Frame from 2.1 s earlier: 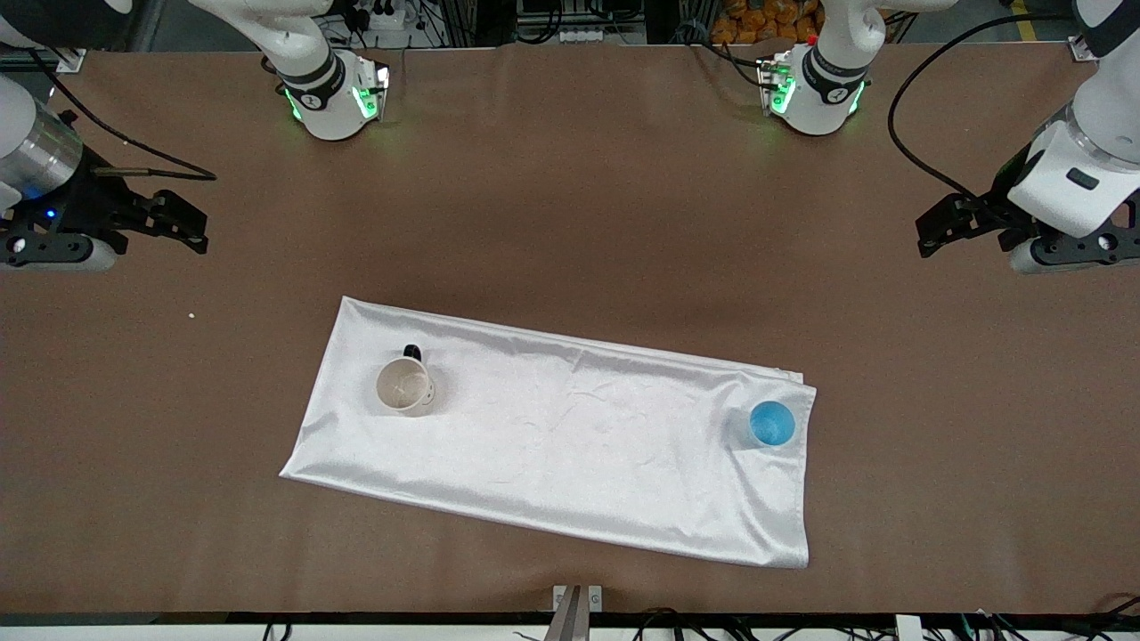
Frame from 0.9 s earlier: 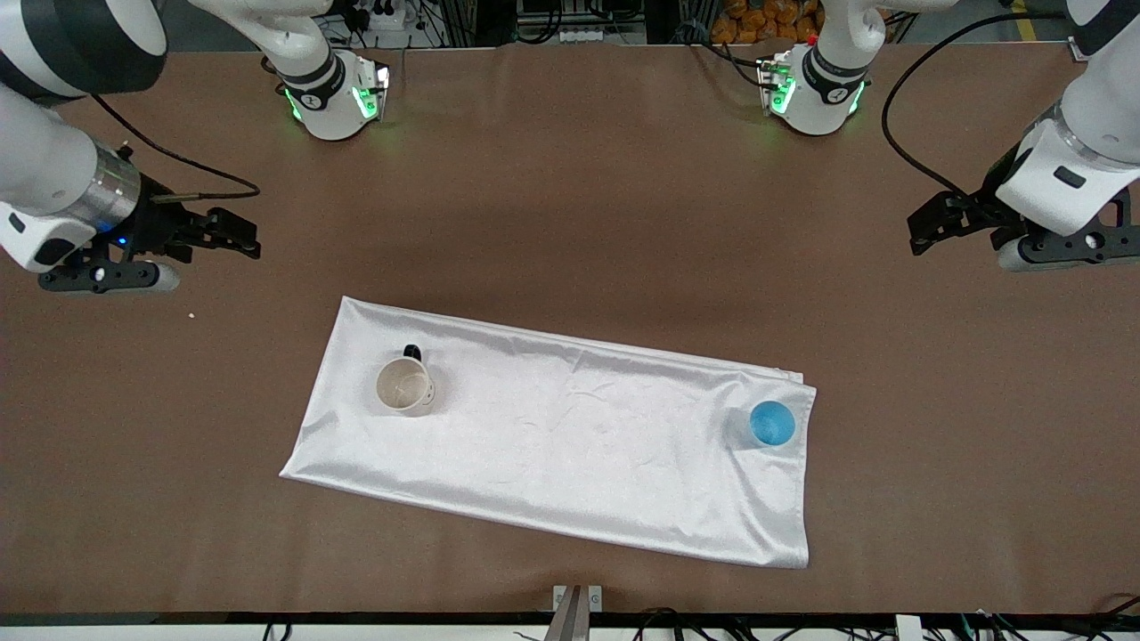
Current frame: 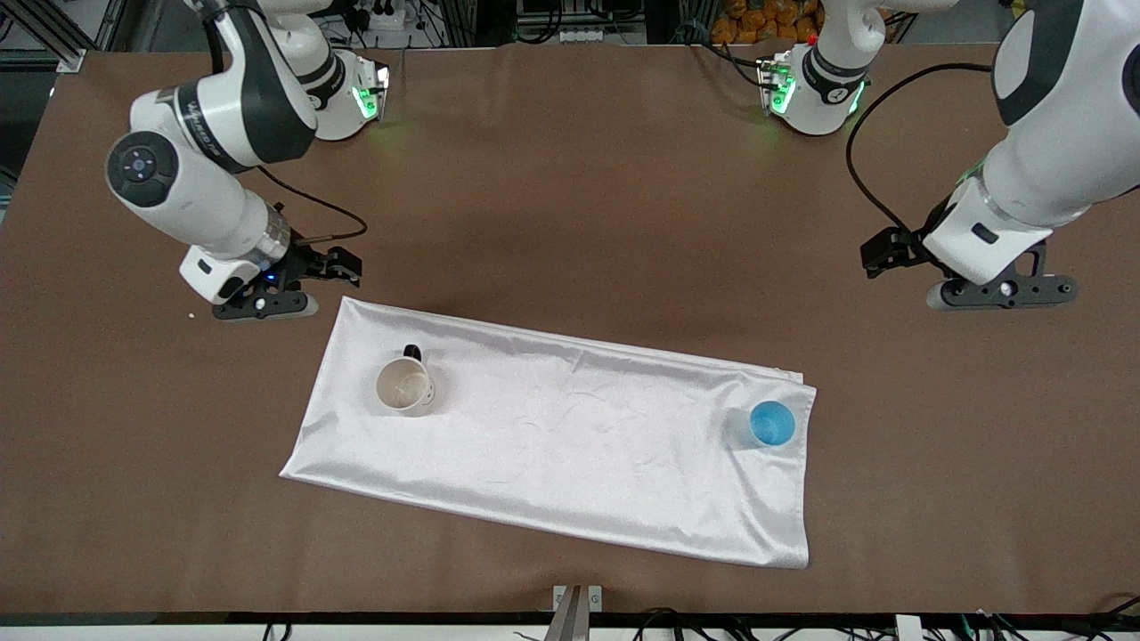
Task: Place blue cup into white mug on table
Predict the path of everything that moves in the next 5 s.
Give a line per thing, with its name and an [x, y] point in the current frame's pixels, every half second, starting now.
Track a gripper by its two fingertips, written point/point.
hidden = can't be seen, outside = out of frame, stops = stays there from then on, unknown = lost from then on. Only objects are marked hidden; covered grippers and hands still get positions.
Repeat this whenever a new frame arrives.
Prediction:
white mug with black handle: [404, 383] [404, 383] [404, 383] [404, 383] [404, 383] [404, 401] [403, 404] [425, 385] [496, 334] [554, 283] [578, 257]
robot's left gripper: [871, 274]/[941, 271] [818, 333]/[881, 333] [777, 378]/[835, 381] [755, 401]/[811, 406] [730, 412]/[783, 419] [729, 418]/[781, 429] [730, 423]/[781, 435] [728, 422]/[779, 434] [741, 427]/[763, 433] [750, 431]/[753, 431] [753, 436]/[756, 437]
robot's right gripper: [301, 288]/[355, 282] [364, 304]/[413, 299] [378, 334]/[426, 325] [381, 362]/[429, 352] [380, 376]/[427, 366] [385, 383]/[420, 377] [400, 382]/[407, 381] [423, 361]/[428, 361] [504, 307]/[508, 308] [566, 248]/[570, 248] [581, 228]/[586, 228]

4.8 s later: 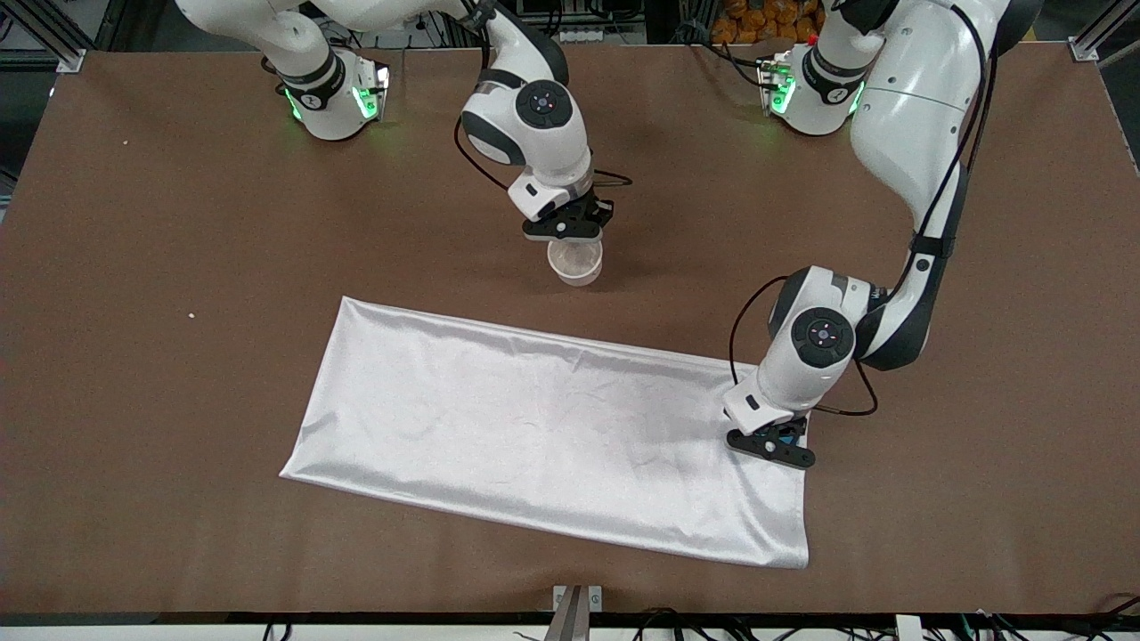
blue cup: [769, 424] hidden [786, 377] [764, 340] [747, 326] [702, 316] [638, 297] [595, 267] [586, 267] [581, 267] hidden
robot's left gripper: [751, 433]/[753, 434] [758, 432]/[760, 433] [763, 394]/[766, 394] [733, 333]/[736, 333] [722, 327]/[724, 327] [683, 321]/[686, 320] [615, 302]/[617, 301] [576, 269]/[578, 268] [570, 270]/[572, 269] [568, 271]/[570, 270] [560, 280]/[582, 275]
robot's right gripper: [579, 231]/[584, 231] [585, 233]/[590, 233] [583, 243]/[594, 246] [569, 221]/[613, 235] [540, 257]/[586, 273] [401, 357]/[452, 366] [318, 374]/[370, 380] [304, 321]/[359, 326] [280, 285]/[338, 293] [264, 288]/[324, 297] [246, 288]/[309, 296]

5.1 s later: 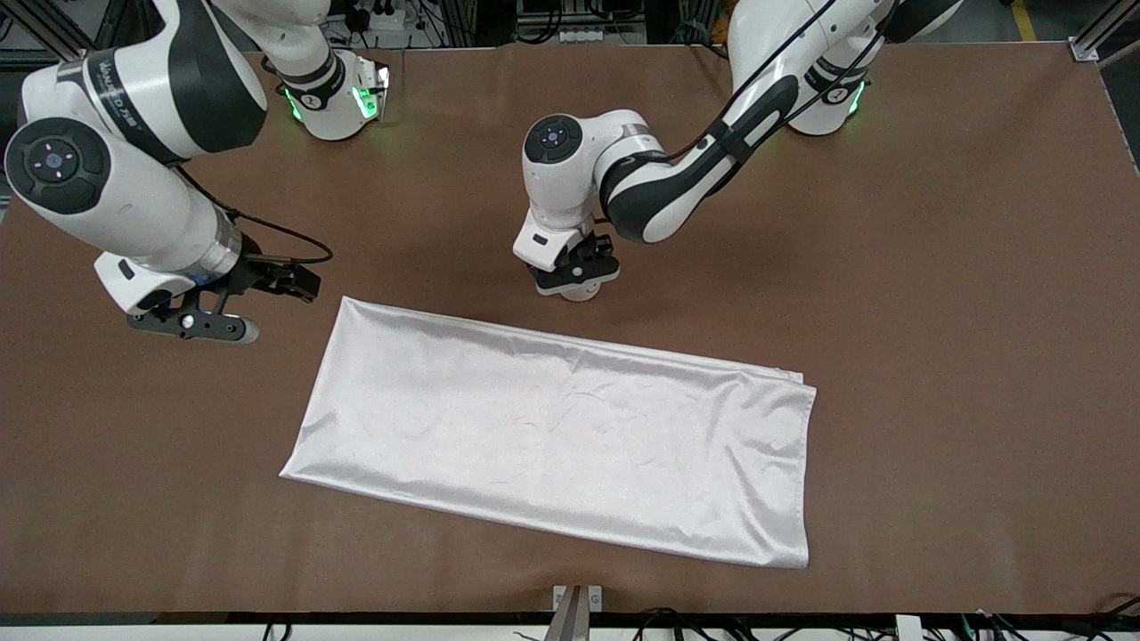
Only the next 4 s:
robot's left gripper: [556, 283]/[586, 276] [570, 296]/[623, 286] [646, 296]/[707, 292] [764, 271]/[834, 271] [873, 253]/[947, 258] [931, 248]/[1006, 251] [948, 241]/[1021, 241] [941, 245]/[1013, 246] [925, 243]/[997, 246]
robot's right gripper: [245, 288]/[309, 296] [211, 277]/[276, 283] [209, 267]/[276, 273] [195, 258]/[264, 264] [147, 256]/[220, 255] [108, 240]/[185, 237] [107, 239]/[184, 237] [97, 241]/[173, 240] [98, 241]/[173, 240]

